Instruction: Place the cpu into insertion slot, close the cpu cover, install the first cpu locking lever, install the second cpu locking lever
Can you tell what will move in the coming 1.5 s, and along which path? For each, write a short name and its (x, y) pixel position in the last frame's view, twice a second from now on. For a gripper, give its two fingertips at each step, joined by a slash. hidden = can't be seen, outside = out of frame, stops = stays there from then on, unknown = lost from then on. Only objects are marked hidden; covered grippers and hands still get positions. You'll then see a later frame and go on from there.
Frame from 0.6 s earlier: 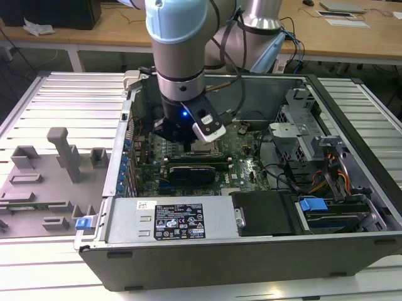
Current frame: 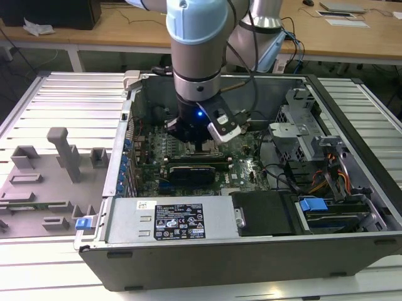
gripper: (200, 149)/(199, 149) (204, 145)/(204, 145) (204, 140)/(204, 140) (204, 138)/(204, 138)

